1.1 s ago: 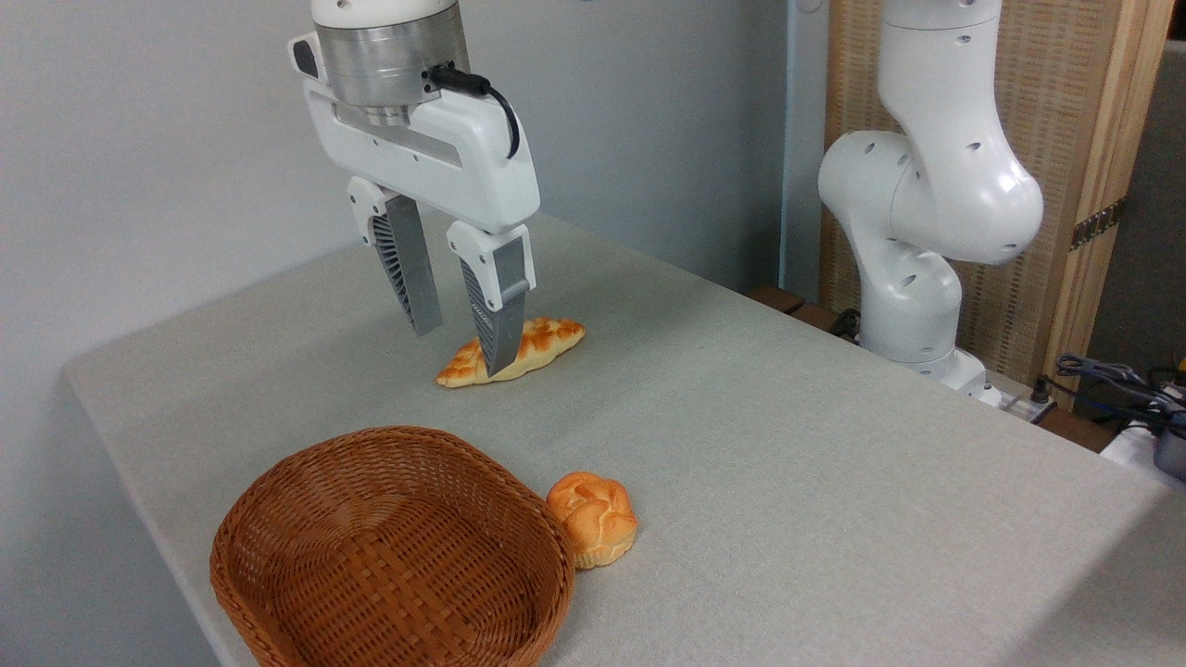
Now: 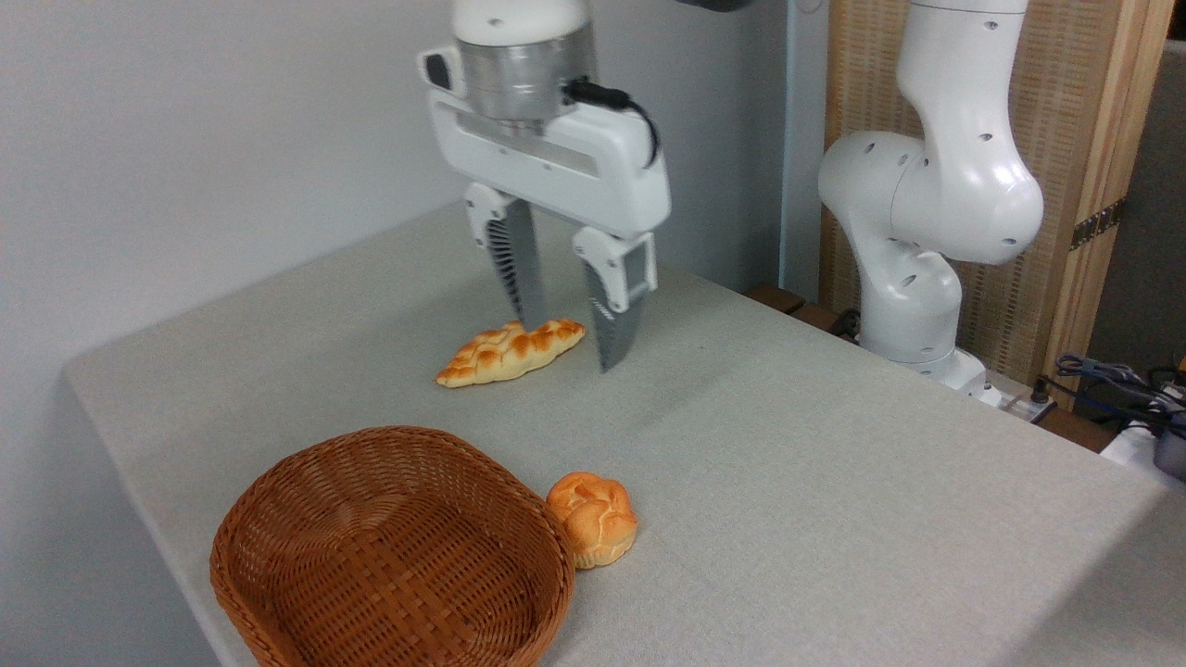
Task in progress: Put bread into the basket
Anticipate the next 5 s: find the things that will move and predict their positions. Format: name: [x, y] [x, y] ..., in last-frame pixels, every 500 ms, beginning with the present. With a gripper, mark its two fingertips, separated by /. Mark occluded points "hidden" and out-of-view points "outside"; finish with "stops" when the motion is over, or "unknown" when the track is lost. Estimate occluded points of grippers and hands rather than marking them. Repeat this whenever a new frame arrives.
round knotted bread roll: [591, 519] [591, 519] [591, 519] [591, 519] [595, 506] [595, 449] [484, 463] [373, 476] [344, 507] [365, 541] [365, 541]
white gripper with gray fingers: [534, 328]/[610, 369] [560, 441]/[625, 489] [560, 469]/[608, 530] [561, 491]/[603, 545] [572, 486]/[602, 521] [578, 440]/[603, 457] [467, 451]/[495, 472] [356, 462]/[388, 487] [336, 429]/[385, 463] [381, 361]/[451, 405] [431, 297]/[499, 336]

